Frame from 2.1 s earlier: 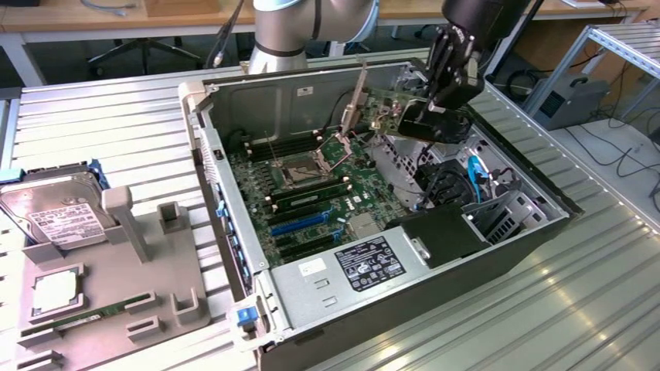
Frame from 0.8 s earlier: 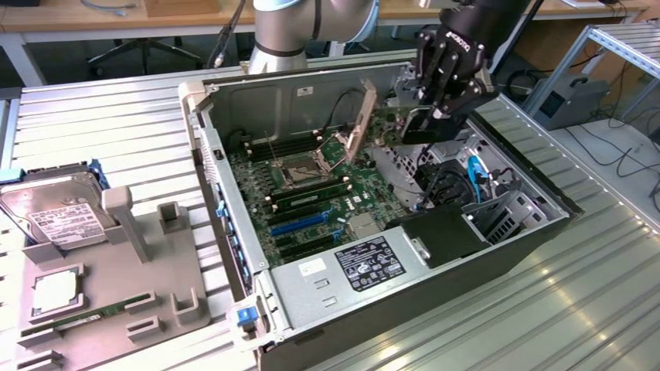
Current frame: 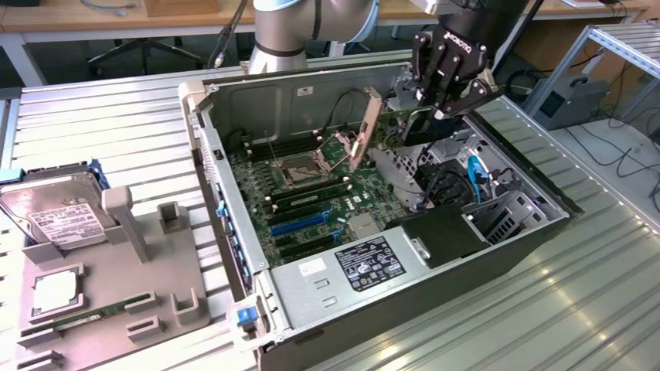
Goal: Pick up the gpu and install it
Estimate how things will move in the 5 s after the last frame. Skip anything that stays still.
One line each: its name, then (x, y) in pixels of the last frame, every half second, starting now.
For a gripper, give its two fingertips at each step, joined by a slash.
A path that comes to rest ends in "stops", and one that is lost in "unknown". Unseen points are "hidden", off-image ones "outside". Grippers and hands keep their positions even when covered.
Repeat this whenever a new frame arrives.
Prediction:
green graphics card with black cooler: (405, 128) (400, 131) (395, 134) (386, 138) (378, 143) (375, 145) (372, 147) (369, 153) (366, 161) (362, 169) (355, 173)
gripper: (421, 117)/(429, 126) (418, 121)/(425, 130) (413, 123)/(420, 132) (402, 126)/(409, 135) (394, 129)/(401, 139) (391, 130)/(398, 139) (388, 137)/(394, 146) (386, 142)/(392, 151) (381, 151)/(387, 160) (378, 157)/(384, 166) (377, 158)/(382, 167)

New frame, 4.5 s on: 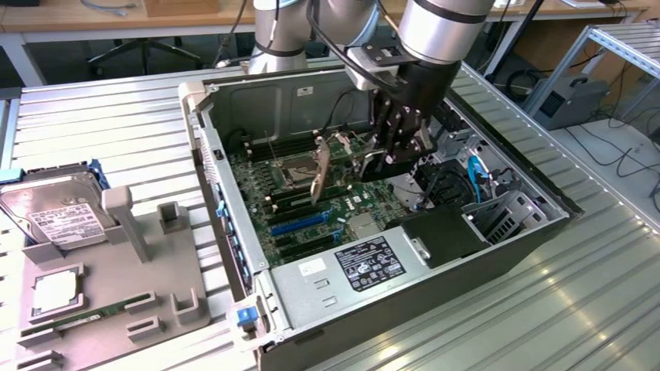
green graphics card with black cooler: (362, 169) (355, 173) (348, 177) (343, 180) (339, 183) (335, 186) (330, 188) (325, 190) (320, 192) (318, 194) (316, 196)
gripper: (378, 157)/(384, 166) (377, 158)/(382, 167) (365, 162)/(370, 172) (357, 168)/(363, 178) (352, 174)/(357, 183) (349, 177)/(354, 186) (343, 178)/(348, 187) (337, 179)/(342, 189) (333, 182)/(338, 192) (331, 185)/(335, 194) (330, 187)/(334, 196)

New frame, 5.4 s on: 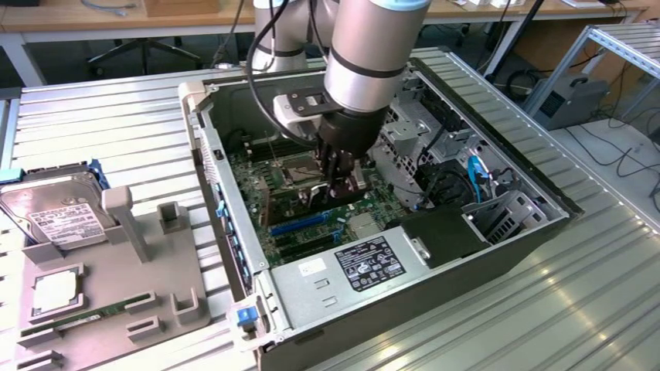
green graphics card with black cooler: (315, 197) (312, 199) (308, 200) (305, 202) (303, 204) (302, 204) (300, 205) stops
gripper: (328, 187)/(332, 197) (319, 192)/(324, 202) (318, 192)/(323, 202) (316, 193)/(320, 203) (314, 194)/(318, 203) (312, 194)/(317, 203) (310, 196)/(314, 205) stops

